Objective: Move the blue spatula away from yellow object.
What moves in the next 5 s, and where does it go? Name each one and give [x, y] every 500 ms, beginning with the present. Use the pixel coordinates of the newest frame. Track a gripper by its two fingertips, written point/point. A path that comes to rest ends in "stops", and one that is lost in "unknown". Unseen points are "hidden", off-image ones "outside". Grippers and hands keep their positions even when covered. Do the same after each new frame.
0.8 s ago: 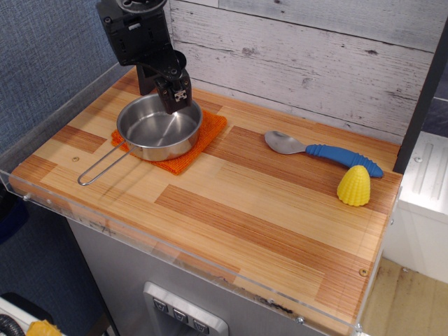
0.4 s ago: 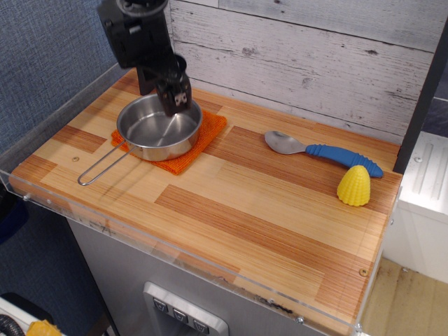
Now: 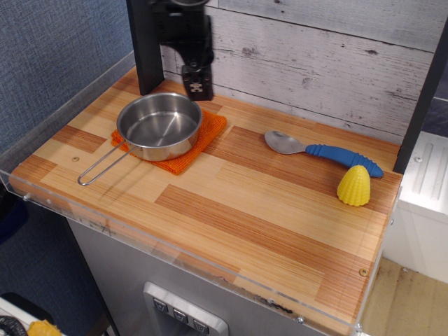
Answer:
blue-handled metal spoon: [323, 151] [324, 151] [324, 151] [325, 151] [320, 142] [313, 131] [307, 120] [265, 124] [201, 148] [176, 185] [190, 212]
black robot gripper: [201, 100]/[199, 92] [243, 129]/[250, 122] [291, 150]/[297, 139] [338, 170]/[345, 156] [343, 166]/[351, 152] [337, 156]/[346, 142] [331, 146]/[341, 132] [288, 152]/[302, 136] [222, 180]/[241, 159] [195, 217]/[214, 195] [207, 247]/[227, 225]

